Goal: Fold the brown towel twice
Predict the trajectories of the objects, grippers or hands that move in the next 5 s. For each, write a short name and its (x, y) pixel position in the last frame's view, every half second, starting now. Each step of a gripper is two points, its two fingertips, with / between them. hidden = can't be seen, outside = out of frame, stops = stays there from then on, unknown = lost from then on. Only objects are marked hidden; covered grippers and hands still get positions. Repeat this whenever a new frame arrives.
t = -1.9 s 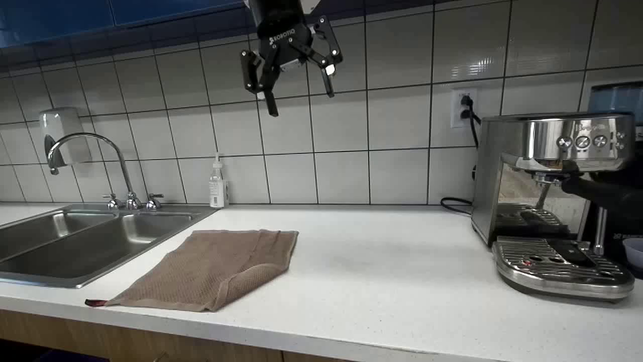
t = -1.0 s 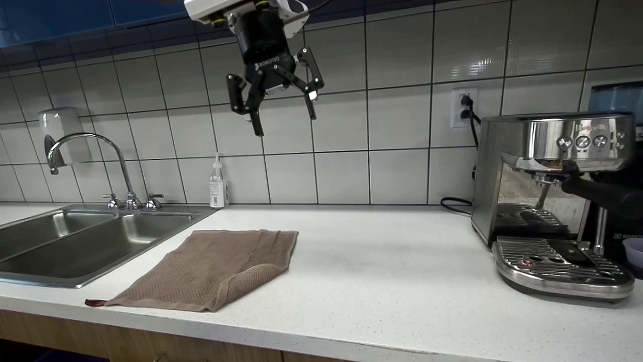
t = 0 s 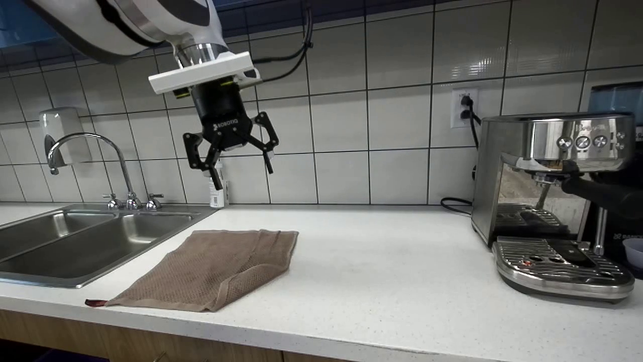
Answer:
gripper: (271, 173)/(223, 188) (254, 201)/(206, 218) (243, 209)/(199, 228) (242, 224)/(200, 245) (245, 238)/(204, 261) (250, 250)/(210, 276) (252, 258)/(212, 283) (254, 258)/(216, 283) (258, 260)/(221, 286) (260, 262)/(224, 288) (257, 269)/(238, 284)

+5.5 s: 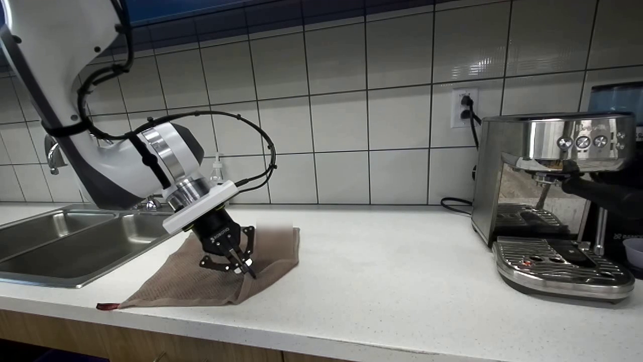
brown towel: (216, 268) (216, 267) (215, 265) (213, 262) (212, 259) (213, 254) (212, 248) (211, 244) (209, 242) (206, 245) (201, 245)
gripper: (252, 278)/(251, 279) (258, 278)/(257, 279) (266, 261)/(265, 262) (264, 242)/(263, 243) (257, 227)/(256, 228) (244, 216)/(243, 216) (230, 201)/(229, 201) (217, 192)/(216, 193) (207, 192)/(206, 192) (204, 196)/(202, 196) (198, 196)/(197, 196)

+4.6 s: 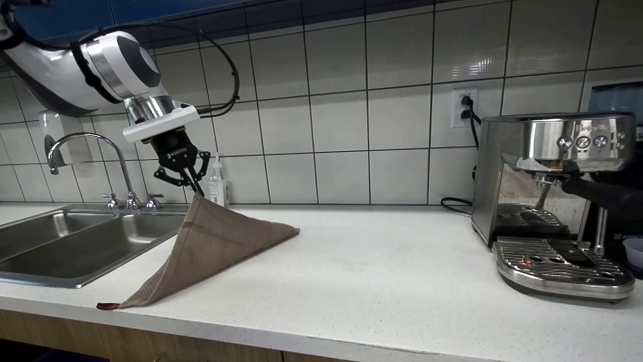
brown towel: (205, 245) (200, 245) (197, 246) (197, 248) (197, 250) (197, 253) stops
gripper: (203, 196)/(202, 197) (196, 195)/(195, 196) (192, 197)/(191, 198) (193, 204)/(192, 205) (188, 207)/(188, 208) (190, 211)/(189, 212) (195, 220)/(194, 220) (195, 222)/(195, 222) (204, 215)/(190, 223) (214, 202)/(186, 216) (226, 197)/(199, 210)

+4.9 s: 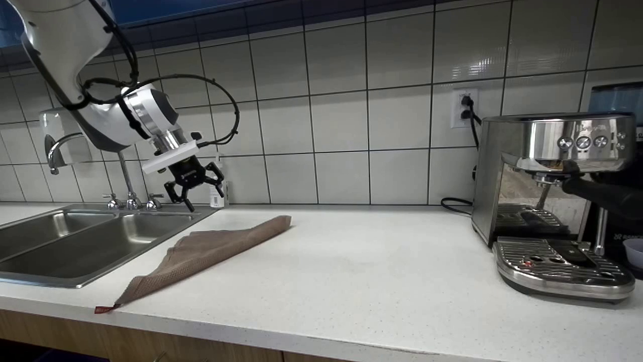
gripper: (222, 197)/(195, 211) (237, 198)/(209, 209) (247, 198)/(219, 206) (255, 196)/(226, 204) (255, 197)/(226, 204) (251, 207)/(225, 211) (259, 214)/(235, 215) (268, 216)/(247, 216) (278, 218)/(258, 219) (284, 222)/(264, 222) (286, 223)/(266, 223)

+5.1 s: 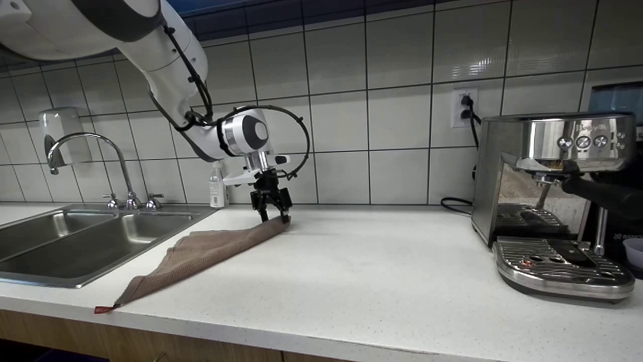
brown towel: (197, 256) (197, 256) (197, 256) (197, 256) (204, 252) (210, 250) stops
gripper: (286, 223)/(267, 224) (287, 224)/(268, 224) (282, 227)/(275, 227) (280, 227)/(280, 227) (284, 222)/(284, 222) (284, 213)/(283, 213) (280, 207)/(279, 207) (271, 205)/(271, 205) (267, 204)/(266, 204) (257, 205)/(257, 205) (251, 201)/(250, 201)

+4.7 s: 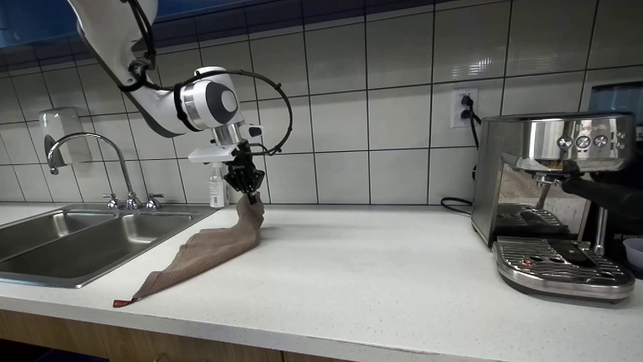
brown towel: (209, 247) (208, 246) (207, 245) (205, 246) (202, 247) (200, 248) (197, 251) (193, 254) (191, 256) stops
gripper: (254, 204)/(253, 204) (249, 198)/(249, 198) (243, 198)/(242, 198) (235, 197)/(234, 197) (225, 197)/(225, 197) (215, 201)/(214, 201) (204, 207)/(203, 207) (193, 220)/(193, 221) (188, 226)/(187, 226) (187, 232)/(186, 233) (185, 241)/(184, 241)

